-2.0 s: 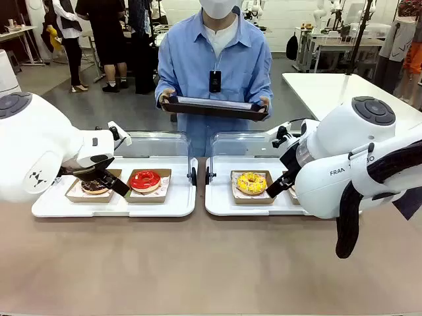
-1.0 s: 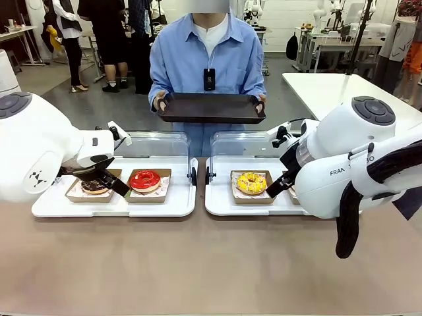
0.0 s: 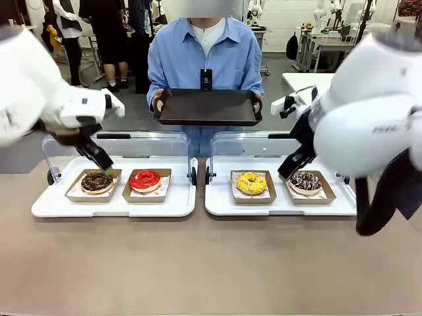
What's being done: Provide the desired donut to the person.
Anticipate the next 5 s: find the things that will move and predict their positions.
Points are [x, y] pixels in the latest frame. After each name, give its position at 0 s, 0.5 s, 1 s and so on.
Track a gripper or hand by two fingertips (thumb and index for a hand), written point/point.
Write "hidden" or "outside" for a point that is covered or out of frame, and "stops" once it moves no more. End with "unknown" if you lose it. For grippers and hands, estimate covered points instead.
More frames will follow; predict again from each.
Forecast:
black serving tray: [208, 107] [208, 107] [208, 107] [208, 107] [206, 105] [204, 103] [201, 101] [200, 101] [203, 100] [211, 99] [211, 98]
hand on the left: [162, 90]/[160, 106] [164, 90]/[161, 105] [164, 90]/[161, 105] [164, 90]/[160, 105] [162, 89]/[159, 104] [159, 88]/[156, 103] [153, 87]/[152, 101] [152, 87]/[150, 101] [152, 83]/[150, 98] [146, 71]/[142, 90] [144, 82]/[136, 97]
hand on the right: [255, 93]/[256, 108] [256, 93]/[257, 107] [255, 93]/[257, 107] [255, 93]/[256, 107] [254, 91]/[255, 105] [252, 89]/[254, 103] [250, 87]/[252, 101] [246, 86]/[251, 101] [249, 88]/[253, 101] [255, 88]/[259, 102] [255, 87]/[259, 100]
robot's left gripper: [109, 173]/[88, 156] [96, 120]/[72, 103] [98, 130]/[76, 115] [76, 119]/[73, 118] [28, 92]/[41, 96] [25, 87]/[39, 85] [25, 90]/[37, 88] stops
robot's right gripper: [305, 162]/[281, 179] [325, 131]/[300, 148] [321, 134]/[297, 148] [341, 130]/[347, 133] [377, 125]/[409, 129] [384, 115]/[411, 119] [385, 112]/[408, 116] [389, 112]/[409, 115] stops

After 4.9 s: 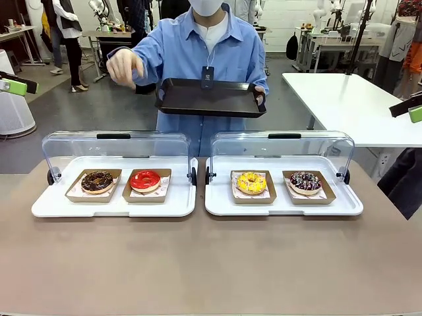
hand on the left: [142, 74]/[133, 88] [153, 111]/[150, 133] [152, 109]/[150, 132] [152, 107]/[149, 130] stops
robot's left gripper: [26, 91]/[37, 89] [26, 91]/[37, 89] [26, 91]/[37, 89] [27, 108]/[39, 100] [34, 169]/[51, 146] [84, 188]/[100, 162] [116, 201]/[130, 176] [117, 199]/[131, 175] [120, 203]/[133, 180] [119, 203]/[132, 184] [121, 208]/[133, 190]

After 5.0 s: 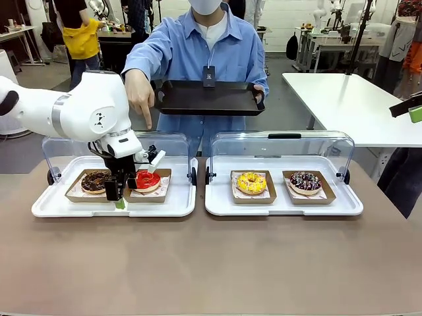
red glazed donut in cardboard box: [147, 185] [147, 185] [147, 185] [147, 185] [147, 186] [150, 187] [137, 181] [127, 152] [126, 135] [126, 122] [127, 111]
hand on the left: [152, 106]/[150, 128] [151, 106]/[148, 129] [150, 107]/[147, 129] [149, 107]/[146, 130] [148, 107]/[146, 130] [148, 106]/[146, 129] [148, 104]/[145, 127] [151, 91]/[149, 105] [155, 89]/[152, 100] [159, 90]/[154, 100] [161, 91]/[155, 100]
robot's left gripper: [121, 208]/[133, 190] [121, 209]/[132, 190] [122, 209]/[131, 193] [126, 207]/[132, 197] [128, 204]/[130, 201] [129, 201]/[129, 201] [115, 190]/[115, 190] [96, 169]/[97, 168] [97, 125]/[97, 125] [101, 121]/[101, 121] [101, 121]/[101, 121]

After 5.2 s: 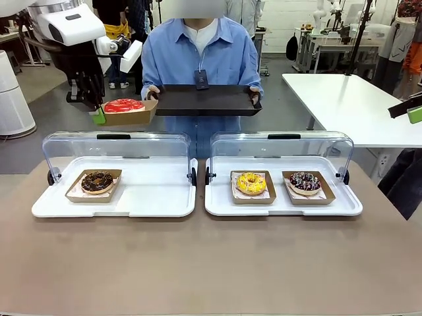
red glazed donut in cardboard box: [127, 112] [127, 112] [127, 112] [127, 112] [128, 111] [139, 102] [155, 95] [168, 101] [171, 108] [171, 112] [169, 112]
black serving tray: [204, 100] [206, 102] [206, 101] [204, 100] [204, 110] [202, 116] [201, 115] [201, 114] [200, 114] stops
hand on the left: [159, 92]/[154, 100] [160, 92]/[155, 101] [160, 91]/[154, 100] [157, 91]/[151, 99] [151, 97]/[144, 109] [145, 101]/[140, 115] [143, 102]/[140, 116] [143, 100]/[140, 115] stops
hand on the right: [250, 88]/[255, 101] [251, 89]/[257, 102] [252, 88]/[258, 102] [254, 86]/[260, 99] [258, 95]/[264, 109] [258, 100]/[265, 115] [257, 100]/[264, 115] [257, 98]/[264, 113] [256, 98]/[264, 113] [255, 98]/[262, 113] [252, 97]/[259, 112]
robot's left gripper: [101, 121]/[101, 121] [101, 121]/[101, 121] [101, 121]/[101, 121] [101, 121]/[101, 121] [101, 121]/[102, 121] [114, 111]/[114, 110] [137, 97]/[137, 97] [152, 106]/[152, 106] [151, 114]/[157, 103] [149, 113]/[158, 99] [149, 114]/[158, 99]

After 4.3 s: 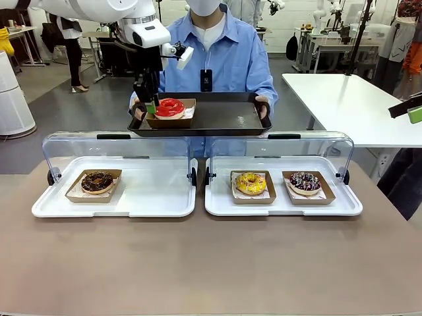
red glazed donut in cardboard box: [171, 113] [169, 112] [167, 112] [166, 111] [166, 111] [169, 110] [177, 105] [184, 102] [186, 103] [188, 103] [189, 103]
black serving tray: [200, 115] [198, 114] [197, 113] [195, 113] [196, 113] [198, 111] [203, 107] [208, 104] [210, 105] stops
hand on the left: [141, 100]/[139, 115] [140, 100]/[138, 115] [138, 99]/[136, 115] [137, 99]/[135, 115] [138, 99]/[135, 115] [142, 98]/[139, 113] [151, 95]/[149, 109] [159, 92]/[157, 105] [161, 93]/[159, 106] [163, 94]/[162, 106] [163, 94]/[163, 107]
hand on the right: [256, 98]/[263, 113] [253, 97]/[260, 112] [251, 96]/[258, 111] [249, 95]/[255, 110] [249, 95]/[255, 110] [249, 94]/[256, 109] [251, 91]/[257, 105] [252, 90]/[259, 103] [254, 91]/[259, 104] stops
robot's left gripper: [153, 112]/[156, 106] [150, 114]/[158, 101] [148, 115]/[157, 99] [128, 118]/[141, 103] [90, 153]/[108, 132] [90, 154]/[108, 133] [78, 140]/[94, 120] [20, 125]/[41, 107] outside/[13, 119] outside/[1, 118] outside/[2, 118]

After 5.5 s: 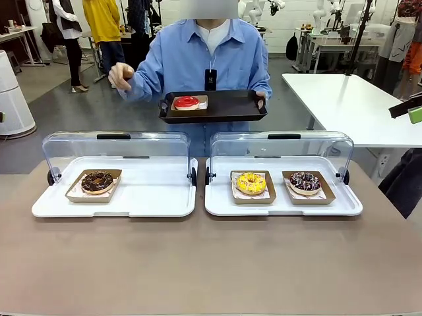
hand on the left: [131, 74]/[129, 89] [117, 71]/[115, 88] [101, 96]/[94, 116] [95, 107]/[87, 129] stops
robot's left gripper: outside/[2, 118] outside/[2, 118] outside/[2, 118] outside/[2, 118] outside/[2, 118] outside/[6, 115] outside/[25, 129] [32, 185]/[58, 162] [43, 200]/[67, 177] stops

